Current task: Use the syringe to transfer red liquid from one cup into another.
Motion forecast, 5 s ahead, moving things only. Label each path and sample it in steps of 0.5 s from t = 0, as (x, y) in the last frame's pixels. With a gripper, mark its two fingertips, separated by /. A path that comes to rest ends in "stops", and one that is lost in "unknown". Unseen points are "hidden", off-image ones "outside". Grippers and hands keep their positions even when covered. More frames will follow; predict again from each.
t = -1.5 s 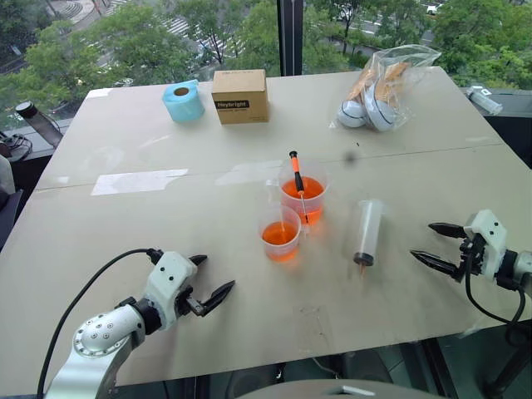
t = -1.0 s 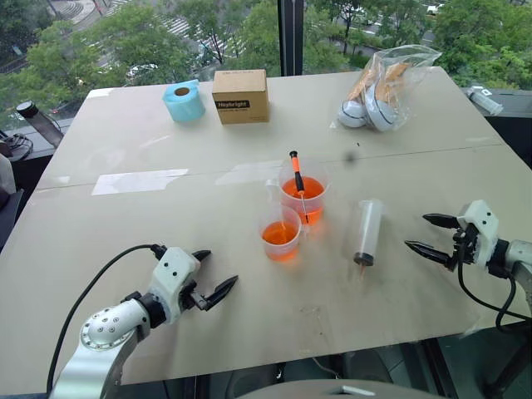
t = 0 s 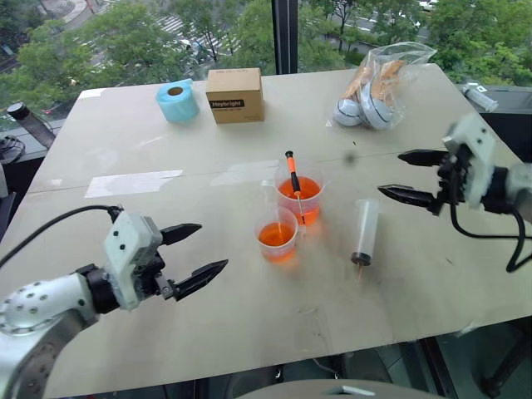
orange and black screwdriver: (295, 183) (293, 183) (291, 184) (289, 184) (291, 178) (334, 147) (417, 171) (428, 191) hidden hidden (435, 193)
clear plastic syringe: (365, 234) (363, 234) (361, 233) (360, 233) (360, 233) (363, 233) (367, 234) (367, 234) (364, 232) (367, 215) (385, 175)
left gripper: (202, 226)/(229, 260) (199, 217)/(228, 252) (196, 208)/(227, 244) (194, 201)/(226, 235) (199, 195)/(232, 230) (224, 175)/(256, 211) (282, 147)/(309, 188) (274, 158)/(298, 200) (272, 167)/(293, 211) (274, 167)/(295, 212) (278, 170)/(299, 217)
right gripper: (397, 156)/(377, 188) (346, 161)/(333, 182) (296, 167)/(288, 177) (277, 173)/(272, 180) (286, 165)/(282, 171) (331, 134)/(326, 140) (411, 157)/(407, 162) (397, 182)/(392, 187) (361, 209)/(356, 216) (350, 187)/(345, 193) (372, 150)/(367, 156)

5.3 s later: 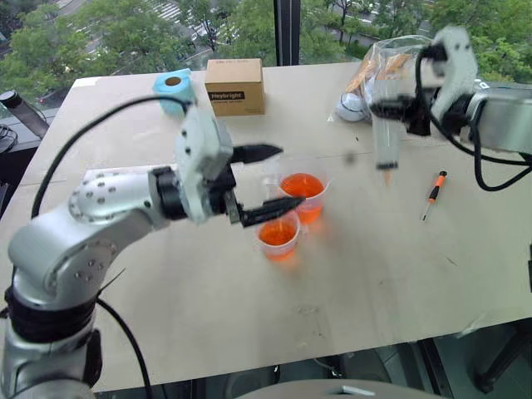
clear plastic syringe: (386, 127) (316, 71) (306, 111) (298, 145) (295, 145) (295, 145) (294, 148) (293, 150) (294, 151) (298, 142) (298, 138)
left gripper: (283, 150)/(306, 198) (231, 13)/(269, 62) (262, 50)/(283, 98) (293, 91)/(300, 131) (293, 96)/(300, 130) (295, 102)/(299, 126) (293, 105)/(298, 127) (292, 108)/(296, 128) (293, 109)/(298, 127) (298, 96)/(303, 112) (297, 89)/(303, 105)
right gripper: (376, 104)/(369, 109) (332, 33)/(297, 49) (319, 80)/(288, 97) (308, 120)/(282, 137) (304, 121)/(278, 139) (303, 124)/(276, 138) (302, 126)/(275, 140) (301, 128)/(275, 143) (303, 129)/(276, 142) (308, 123)/(281, 136) (309, 126)/(283, 139)

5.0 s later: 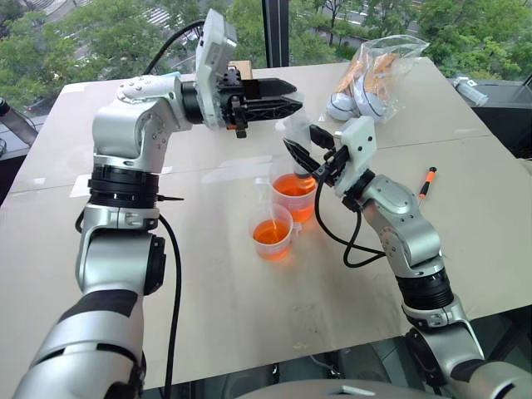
clear plastic syringe: (298, 138) (296, 129) (295, 120) (293, 111) (279, 132) (264, 152) (256, 168) (259, 173) (260, 176) stops
left gripper: (297, 89)/(303, 105) (280, 62)/(291, 82) (262, 35)/(280, 59) (247, 19)/(269, 46) (250, 12)/(269, 39) (253, 4)/(270, 33) (259, 26)/(269, 52) (263, 78)/(267, 90) (263, 104)/(266, 109) (266, 119)/(269, 124) (272, 125)/(274, 129)
right gripper: (309, 126)/(283, 139) (309, 117)/(281, 129) (309, 108)/(280, 119) (308, 100)/(278, 109) (294, 118)/(264, 134) (280, 136)/(249, 158) (271, 152)/(241, 177) (273, 157)/(245, 180) (274, 158)/(247, 180) (273, 157)/(245, 177) (275, 153)/(246, 172)

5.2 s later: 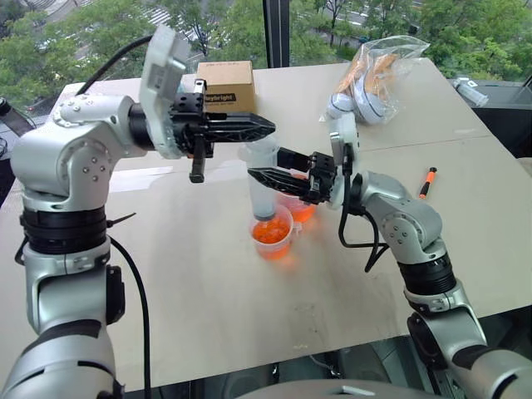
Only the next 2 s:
orange and black screwdriver: (425, 190) (425, 190) (426, 190) (431, 192) (438, 196)
clear plastic syringe: (262, 177) (267, 151) (350, 139) (384, 220) (391, 222)
left gripper: (274, 125)/(276, 129) (281, 51)/(291, 82) (176, 38)/(186, 48) (171, 202)/(192, 215) (185, 244)/(209, 258)
right gripper: (276, 151)/(247, 170) (283, 121)/(251, 140) (369, 104)/(340, 115) (389, 191)/(368, 205) (423, 195)/(406, 220)

